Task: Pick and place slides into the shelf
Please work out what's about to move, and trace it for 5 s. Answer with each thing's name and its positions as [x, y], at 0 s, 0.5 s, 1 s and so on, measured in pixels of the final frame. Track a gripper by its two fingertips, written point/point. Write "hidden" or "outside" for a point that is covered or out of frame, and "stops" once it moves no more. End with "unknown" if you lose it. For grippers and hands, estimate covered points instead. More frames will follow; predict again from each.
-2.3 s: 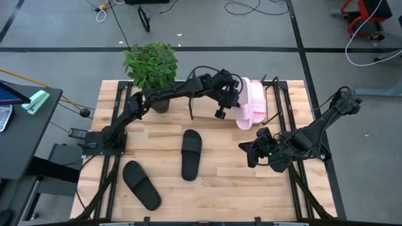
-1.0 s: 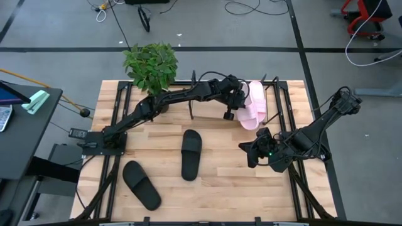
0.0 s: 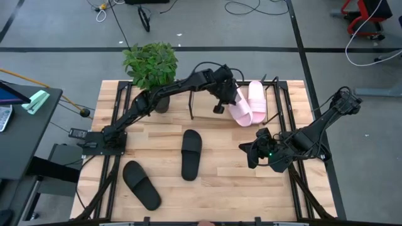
pink slide sandal: [239, 105] [235, 102] [234, 102] [233, 104] [234, 104] [234, 104] [235, 104] [232, 104] [230, 104] [233, 105] [237, 105]
robot's left gripper: [236, 104]/[236, 105] [231, 100]/[231, 100] [229, 102]/[229, 102] [230, 102]/[230, 102] [231, 104]/[231, 105] [232, 104]/[232, 105] [232, 103]/[232, 103] [236, 105]/[236, 106] [227, 102]/[227, 102] [229, 105]/[229, 105] [238, 100]/[236, 104]

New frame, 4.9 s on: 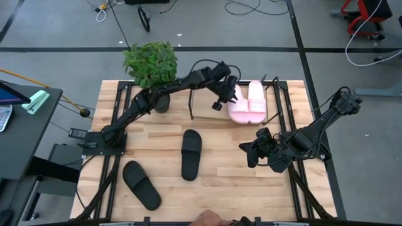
robot's left gripper: [238, 100]/[236, 103] [238, 98]/[235, 104] [233, 102]/[232, 107] [224, 127]/[223, 132] [219, 153]/[219, 156] [211, 155]/[211, 157] [181, 150]/[181, 151] [166, 149]/[166, 150] [165, 144]/[165, 145] [165, 139]/[166, 139] [165, 134]/[165, 134]
robot's right gripper: [239, 146]/[240, 145] [239, 146]/[240, 145] [243, 143]/[244, 142] [244, 137]/[245, 135] [243, 140]/[243, 138] [237, 143]/[237, 141] [216, 142]/[216, 140] [205, 143]/[206, 142] [202, 136]/[203, 134] [201, 135]/[203, 132] [197, 134]/[201, 132]

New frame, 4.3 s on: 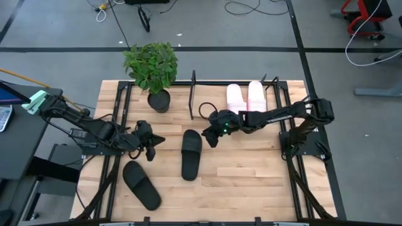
robot's right gripper: [201, 135]/[203, 132] [198, 136]/[200, 133] [197, 134]/[202, 132] [191, 142]/[194, 138] [189, 151]/[191, 144] [198, 177]/[199, 169] [191, 184]/[193, 176] [186, 185]/[187, 176] [190, 185]/[190, 174] stops

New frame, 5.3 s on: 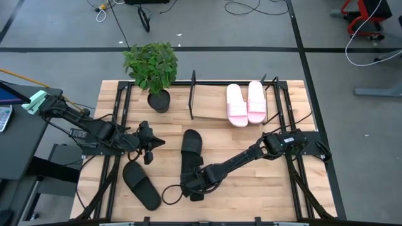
black slide sandal: [191, 154] [191, 154] [195, 158] [207, 144] [210, 108] [209, 93] [209, 83] [212, 78] [215, 78] [217, 81] [217, 89]
robot's left gripper: [165, 142]/[165, 143] [165, 142]/[165, 143] [165, 142]/[165, 143] [165, 142]/[165, 143] [165, 142]/[165, 143] [165, 142]/[165, 143] [165, 141]/[165, 141] [166, 135]/[166, 136] [166, 130]/[166, 130] stops
robot's right gripper: [190, 182]/[190, 174] [190, 180]/[190, 178] [193, 178]/[193, 177] [203, 164]/[203, 163] [207, 126]/[207, 125] [206, 105]/[206, 104] [206, 103]/[206, 103] [207, 98]/[207, 98] [208, 95]/[209, 95] [214, 105]/[214, 104] [217, 113]/[217, 112]

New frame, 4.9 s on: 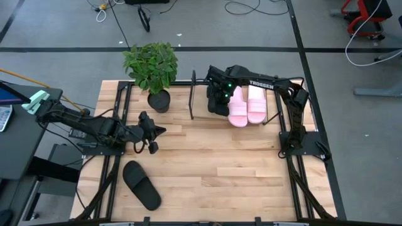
robot's left gripper: [166, 129]/[166, 130] [166, 129]/[166, 130] [166, 129]/[166, 129] [166, 128]/[166, 129] [166, 128]/[166, 129] [166, 128]/[166, 128] [166, 128]/[166, 129] [162, 133]/[163, 134] [149, 152]/[149, 154] [140, 162]/[141, 164] [131, 171]/[134, 174]
robot's right gripper: [216, 112]/[216, 111] [218, 114]/[218, 113] [219, 112]/[219, 111] [220, 110]/[220, 110] [221, 110]/[221, 109] [221, 113]/[222, 110] [222, 115]/[223, 112] [220, 127]/[221, 124] [220, 142]/[221, 138] [221, 166]/[222, 162] [223, 168]/[223, 165]

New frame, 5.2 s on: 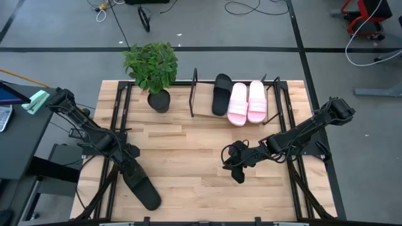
black slide sandal: [141, 185] [141, 185] [145, 187] [152, 184] [159, 181] [160, 184] [161, 187] stops
robot's left gripper: [129, 173]/[132, 176] [123, 175]/[129, 181] [128, 179]/[132, 184] [141, 171]/[145, 175] [150, 165]/[154, 169] [153, 167]/[155, 168] [156, 170]/[156, 170] [160, 159]/[161, 160] [163, 155]/[166, 162] [166, 160]/[166, 168] [168, 166]/[168, 167]
robot's right gripper: [223, 168]/[223, 165] [222, 168]/[223, 165] [221, 168]/[222, 164] [220, 166]/[221, 162] [220, 165]/[221, 162] [220, 164]/[221, 160] [220, 162]/[221, 159] stops

